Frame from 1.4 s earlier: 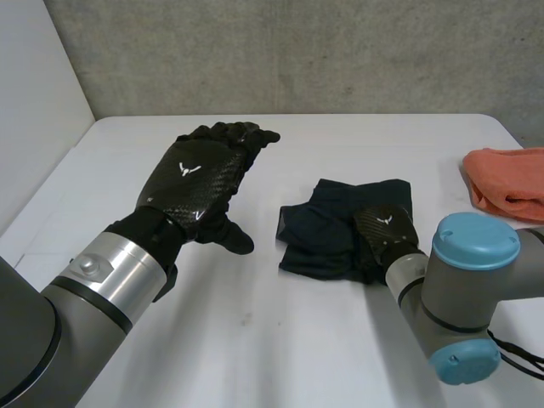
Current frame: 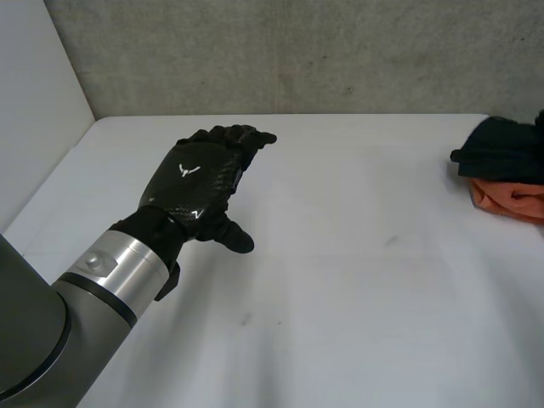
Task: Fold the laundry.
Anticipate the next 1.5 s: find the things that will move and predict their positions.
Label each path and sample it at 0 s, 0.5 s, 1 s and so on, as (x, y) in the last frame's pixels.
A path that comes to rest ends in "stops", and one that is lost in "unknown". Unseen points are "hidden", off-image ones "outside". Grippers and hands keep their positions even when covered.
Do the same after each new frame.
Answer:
dark folded shorts: (507, 152) (513, 163) (513, 162) (509, 173)

